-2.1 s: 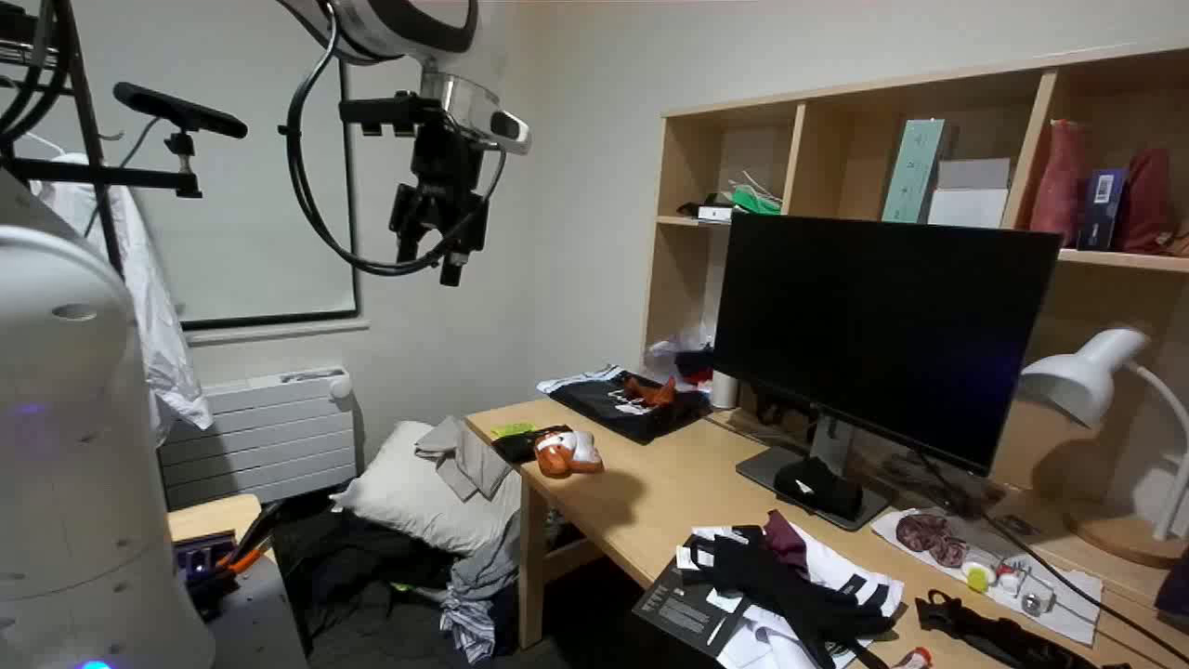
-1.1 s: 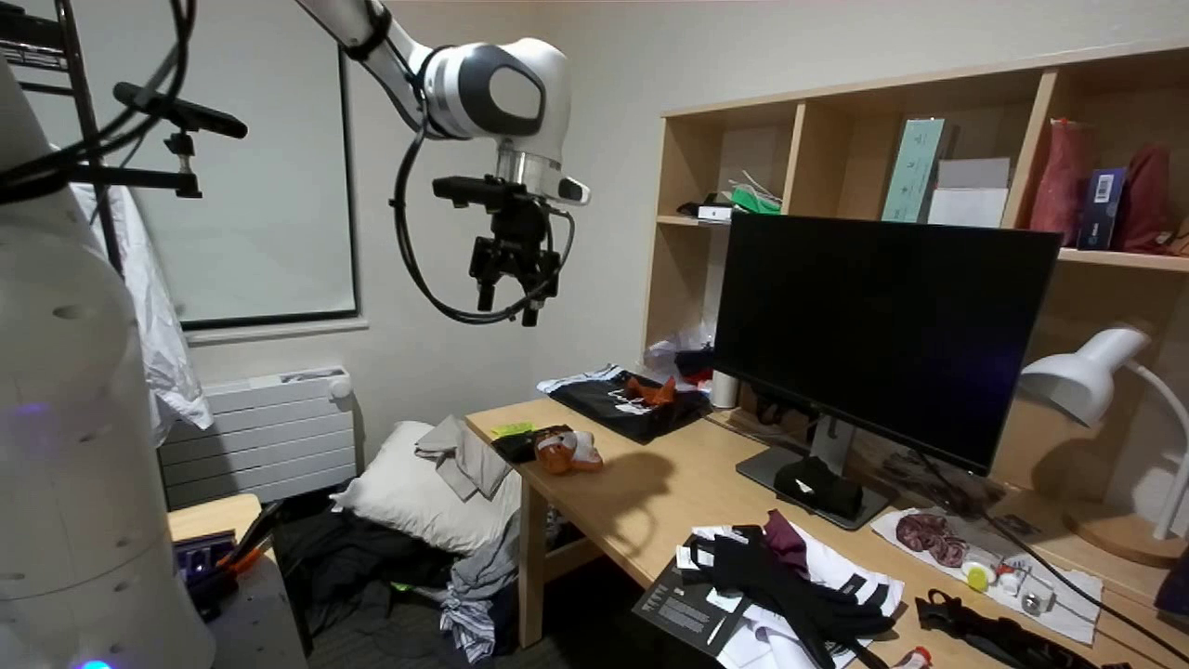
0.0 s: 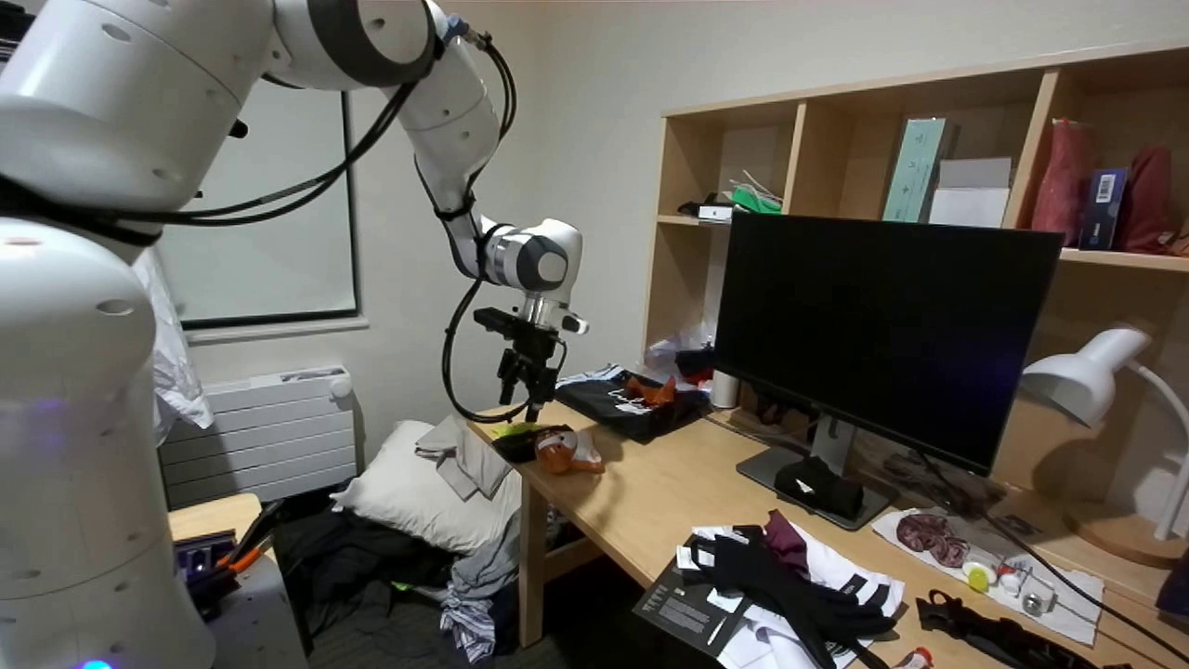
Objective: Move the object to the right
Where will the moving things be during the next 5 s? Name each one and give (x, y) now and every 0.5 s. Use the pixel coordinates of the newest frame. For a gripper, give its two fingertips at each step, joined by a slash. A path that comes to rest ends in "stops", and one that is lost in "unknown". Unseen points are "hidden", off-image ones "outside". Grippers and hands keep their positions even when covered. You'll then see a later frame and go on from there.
orange and white plush toy: (567, 452) (567, 452) (567, 452) (567, 452) (564, 452) (558, 444) (556, 417) (554, 390) (562, 391) (570, 393) (622, 422)
gripper: (529, 421)/(506, 406) (532, 423)/(509, 407) (557, 428)/(534, 413) (574, 442)/(552, 424) (575, 449)/(557, 429) (564, 455)/(552, 442) (559, 421)/(555, 418) (557, 389)/(553, 387) (599, 408)/(595, 406) (579, 393)/(575, 390) (596, 404)/(592, 402)

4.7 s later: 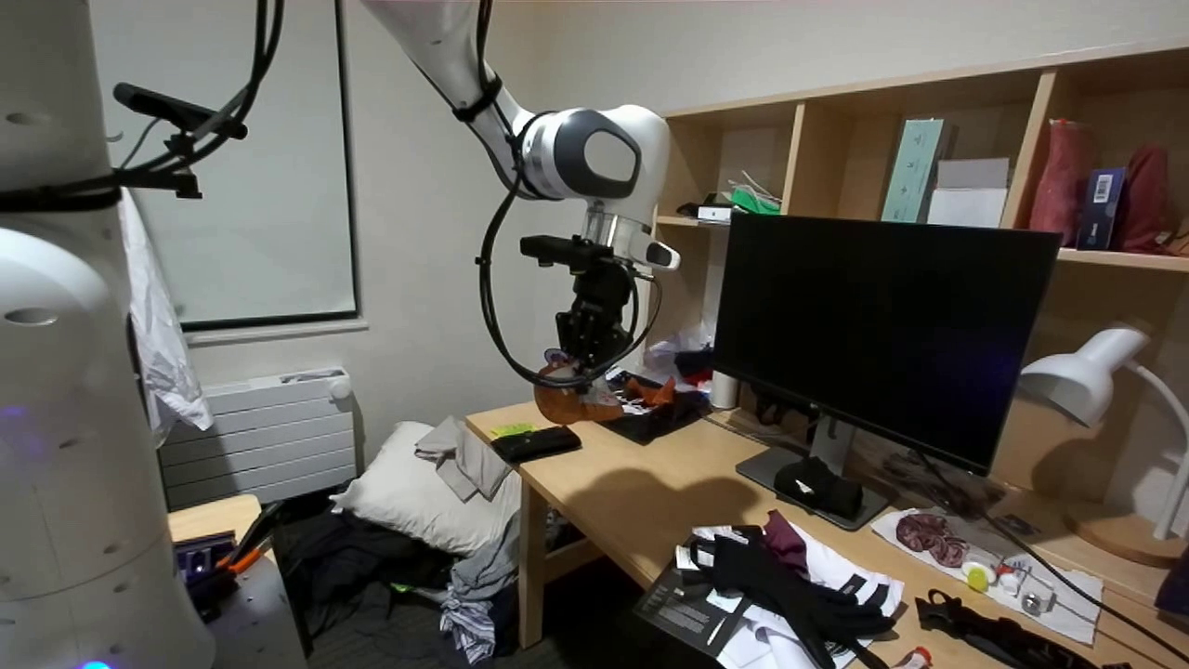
orange and white plush toy: (574, 394) (663, 446) (775, 514) (807, 523) (882, 562) (963, 639) hidden hidden (1024, 667) stops
gripper: (580, 393)/(575, 391) (651, 434)/(645, 431) (789, 511)/(781, 505) (805, 516)/(797, 511) (890, 528)/(882, 524) (982, 640)/(971, 635) outside outside outside outside/(1001, 664) (1078, 623)/(1000, 600)

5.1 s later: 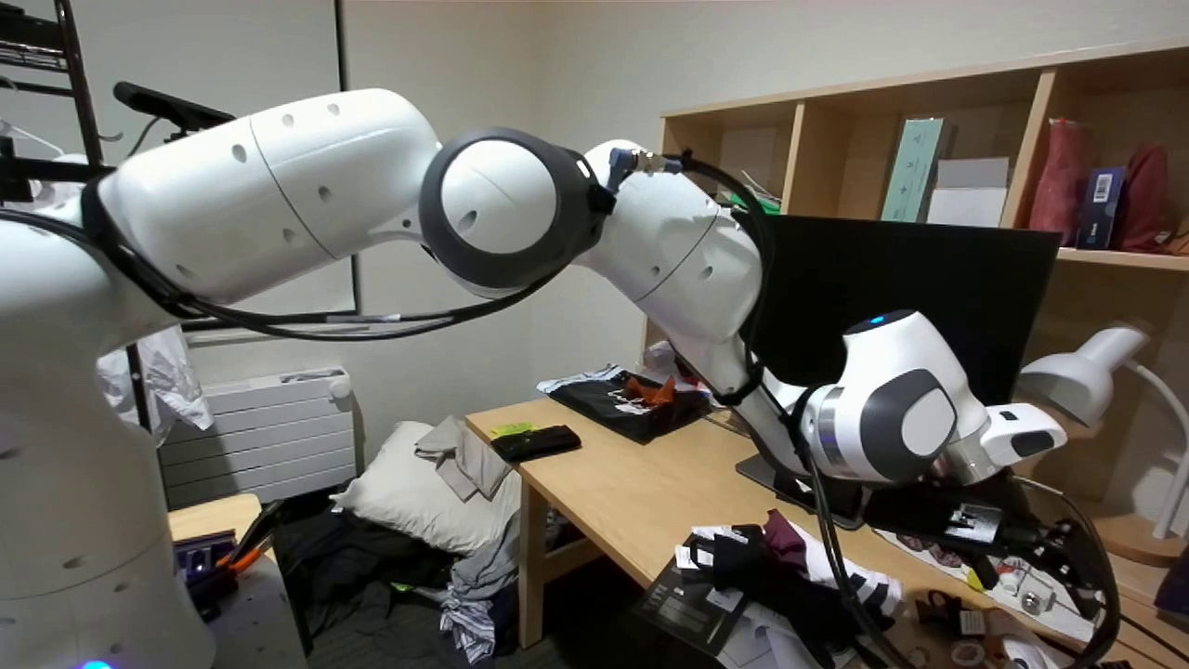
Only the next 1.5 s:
gripper: (1088, 612)/(998, 587) (1012, 518)/(928, 493) (818, 425)/(761, 402) (757, 426)/(707, 404)

